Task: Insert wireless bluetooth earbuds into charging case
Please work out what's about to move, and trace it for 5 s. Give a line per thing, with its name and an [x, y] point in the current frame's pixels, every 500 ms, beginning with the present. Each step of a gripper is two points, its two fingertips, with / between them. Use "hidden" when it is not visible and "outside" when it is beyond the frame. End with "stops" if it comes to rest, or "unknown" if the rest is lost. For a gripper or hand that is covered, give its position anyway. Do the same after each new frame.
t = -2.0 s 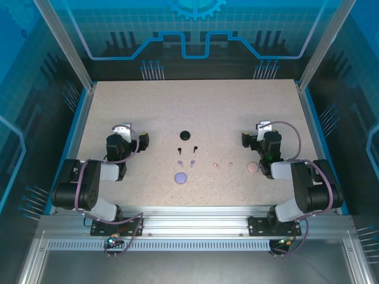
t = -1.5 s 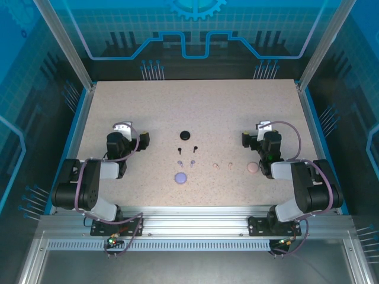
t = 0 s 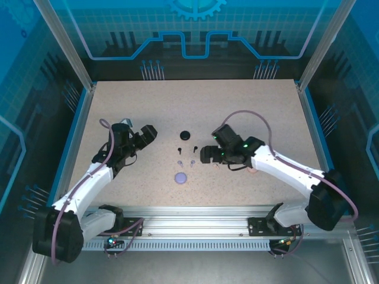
purple charging case: [181, 177] [181, 177] [181, 177] [181, 177] [181, 177] [181, 177] [181, 176] [179, 172] [185, 147] [189, 133] [187, 126]
robot's left gripper: [138, 141]/[153, 130] [135, 144]/[148, 130] [126, 149]/[136, 132] [129, 152]/[139, 134] [130, 152]/[139, 134] [130, 151]/[140, 134] [130, 151]/[140, 133] [133, 149]/[142, 132] [144, 138]/[152, 124] [170, 141]/[181, 134] [177, 134]/[185, 129]
robot's right gripper: [206, 154]/[225, 156] [179, 168]/[200, 168] [173, 175]/[190, 175] [174, 176]/[189, 176] [176, 176]/[189, 176] [176, 176]/[189, 176] [175, 176]/[188, 176] [176, 175]/[185, 176] [187, 136]/[196, 139] [191, 121]/[197, 127] [184, 120]/[190, 127]

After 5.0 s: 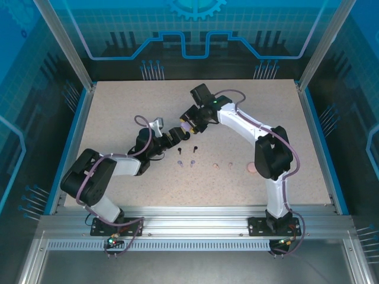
robot's left gripper: [177, 134]/[185, 129] [180, 129]/[185, 126] [182, 127]/[185, 125] [183, 127]/[184, 126] [186, 120]/[188, 120] [191, 120]/[192, 119] stops
robot's right gripper: [184, 120]/[190, 127] [181, 122]/[187, 129] [181, 122]/[187, 129] [178, 118]/[188, 130] [206, 111]/[218, 122] [202, 118]/[212, 120] [195, 120]/[204, 121] [199, 119]/[208, 122] [202, 120]/[209, 123] [197, 118]/[203, 120] [197, 120]/[201, 121]

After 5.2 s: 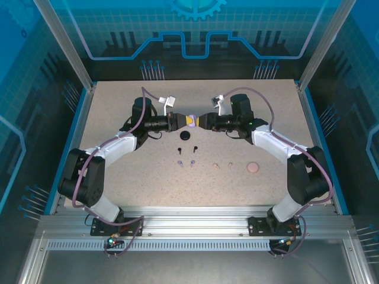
purple charging case: [191, 120] [191, 120] [191, 120] [193, 115] [196, 109] [197, 106] [193, 112] [190, 111] [190, 112] stops
robot's left gripper: [191, 120]/[192, 120] [191, 120]/[192, 120] [191, 120]/[192, 119] [190, 120]/[194, 118] [184, 117]/[192, 115] [179, 113]/[187, 113] [183, 118]/[188, 118] [187, 117]/[190, 117] [189, 116]/[190, 116] [189, 119]/[190, 119] [189, 120]/[190, 120]
robot's right gripper: [197, 121]/[201, 122] [196, 123]/[200, 124] [195, 121]/[197, 122] [196, 122]/[196, 122] [202, 110]/[202, 110] [203, 104]/[204, 104] [200, 109]/[200, 109] [195, 108]/[195, 108] [193, 109]/[193, 108] stops

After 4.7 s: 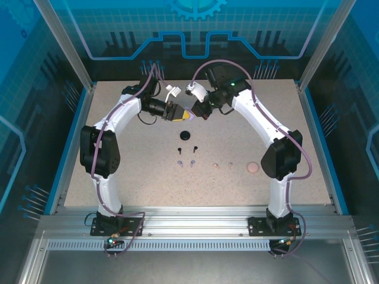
purple charging case: [189, 114] [189, 115] [184, 117] [178, 119] [173, 121] [164, 116] [154, 111] [145, 106] stops
robot's left gripper: [189, 119]/[190, 119] [189, 119]/[190, 119] [189, 120]/[190, 120] [185, 126]/[186, 126] [173, 124]/[175, 125] [158, 117]/[161, 118] [146, 109]/[150, 110] stops
robot's right gripper: [194, 111]/[194, 111] [193, 111]/[194, 111] [194, 112]/[196, 109] [200, 103]/[207, 98] [206, 129]/[215, 129] [193, 147]/[204, 148] [190, 156]/[200, 157] [190, 157]/[198, 159] [192, 159]/[198, 161] [190, 160]/[196, 162] [184, 151]/[191, 151]

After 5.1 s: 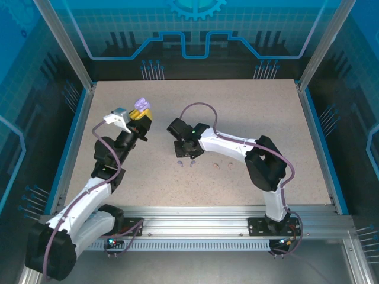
purple charging case: [142, 105] [142, 105] [141, 104] [141, 104] [142, 105] [149, 107] [156, 109] [176, 111] [184, 110] stops
robot's left gripper: [143, 108]/[147, 109] [142, 108]/[146, 109] [142, 107]/[146, 108] [142, 107]/[146, 108] [142, 107]/[146, 108] [142, 107]/[146, 108] [155, 112]/[159, 114] [180, 114]/[183, 117] [183, 110]/[187, 114] stops
robot's right gripper: [181, 150]/[188, 150] [175, 157]/[181, 155] [178, 161]/[184, 158] [177, 161]/[184, 159] [179, 161]/[183, 160] [180, 159]/[183, 158] [197, 115]/[200, 115] [199, 89]/[202, 88] [186, 102]/[189, 100] [182, 104]/[185, 102] [182, 103]/[185, 101]

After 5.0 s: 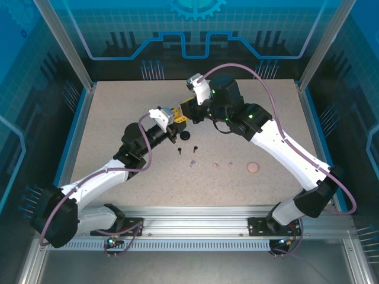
purple charging case: [183, 109] [183, 110] hidden hidden hidden [170, 109] [169, 111] stops
robot's left gripper: [183, 110]/[187, 113] [183, 111]/[187, 114] [184, 111]/[187, 115] [182, 109]/[185, 112] [172, 109]/[176, 112] [169, 111]/[173, 114] [168, 113]/[172, 116] stops
robot's right gripper: [182, 103]/[185, 101] [182, 104]/[185, 103] [180, 111]/[188, 105] [194, 92]/[209, 90] [199, 137]/[212, 142] [193, 157]/[203, 163] [191, 159]/[198, 163] [193, 161]/[198, 164] [193, 161]/[198, 164] [192, 161]/[195, 162] [192, 161]/[195, 161]

